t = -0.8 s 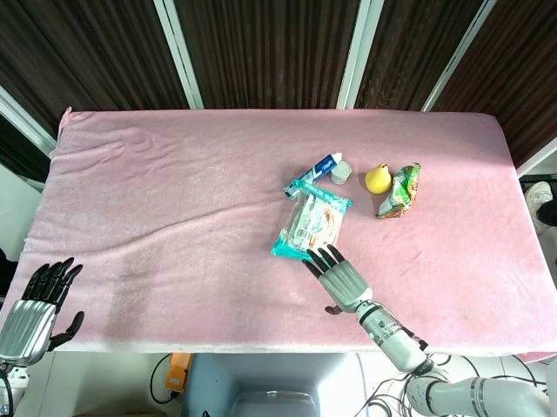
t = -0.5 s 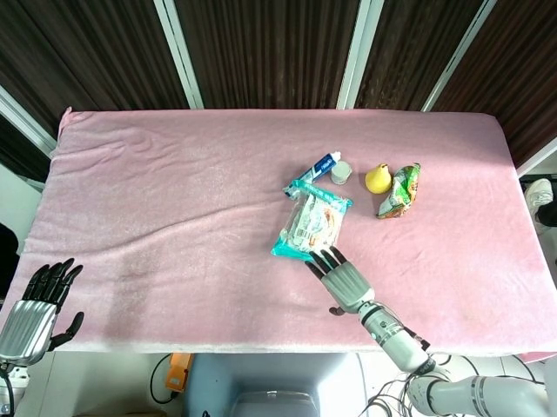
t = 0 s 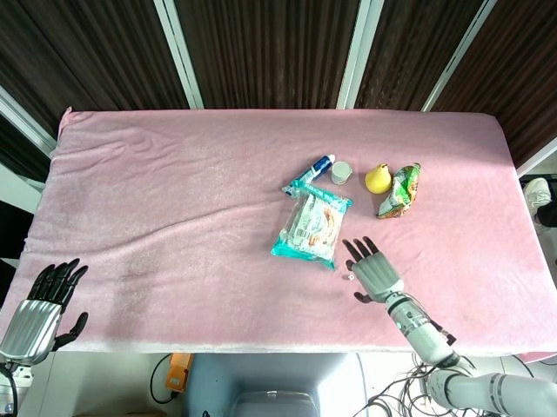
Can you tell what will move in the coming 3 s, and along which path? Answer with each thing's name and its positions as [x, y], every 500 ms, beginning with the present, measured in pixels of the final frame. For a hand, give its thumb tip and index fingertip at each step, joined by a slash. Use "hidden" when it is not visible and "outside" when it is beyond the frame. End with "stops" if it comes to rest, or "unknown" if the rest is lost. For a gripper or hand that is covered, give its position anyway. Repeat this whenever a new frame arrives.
small white die: [351, 277] [351, 277] [351, 277] [352, 279] [338, 278] [347, 289] [352, 288]
right robot hand: [355, 295]/[348, 263] [353, 286]/[348, 260] [350, 284]/[346, 262] [348, 282]/[345, 263] [333, 282]/[332, 262] [335, 295]/[319, 238] [426, 310]/[433, 250]

